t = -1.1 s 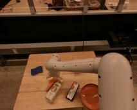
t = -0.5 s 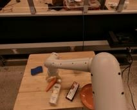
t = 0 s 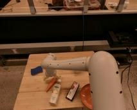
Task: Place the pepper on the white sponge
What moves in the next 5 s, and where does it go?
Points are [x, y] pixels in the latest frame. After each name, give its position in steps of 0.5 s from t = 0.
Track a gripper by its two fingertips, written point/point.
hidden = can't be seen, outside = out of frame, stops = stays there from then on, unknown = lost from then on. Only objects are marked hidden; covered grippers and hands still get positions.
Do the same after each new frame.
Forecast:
orange carrot-shaped pepper: [52, 84] [51, 85] [50, 85] [50, 85] [49, 82] [48, 80] [48, 78] [47, 77] [46, 75] [44, 75] [43, 75]
robot's right gripper: [57, 78]/[44, 80] [57, 79]/[44, 81] [52, 81]/[46, 81] [50, 81]/[48, 81] [48, 77]/[47, 77] [48, 75]/[47, 75] [47, 73]/[46, 73] [47, 73]/[46, 73] [46, 70]/[45, 70] [44, 70]/[43, 70] [43, 70]/[41, 70]

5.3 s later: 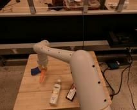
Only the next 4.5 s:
orange carrot-shaped pepper: [43, 75] [41, 75] [41, 74] [40, 74] [39, 74] [38, 73] [38, 72] [38, 72] [36, 71] [37, 72]
robot's right gripper: [42, 70]/[41, 70] [41, 70]/[40, 70] [41, 69]/[39, 69] [40, 69]/[39, 69] [39, 69]/[38, 68] [39, 68]/[38, 68] [39, 68]/[38, 67] [41, 69]/[35, 67] [41, 69]/[34, 66] [43, 69]/[31, 66]

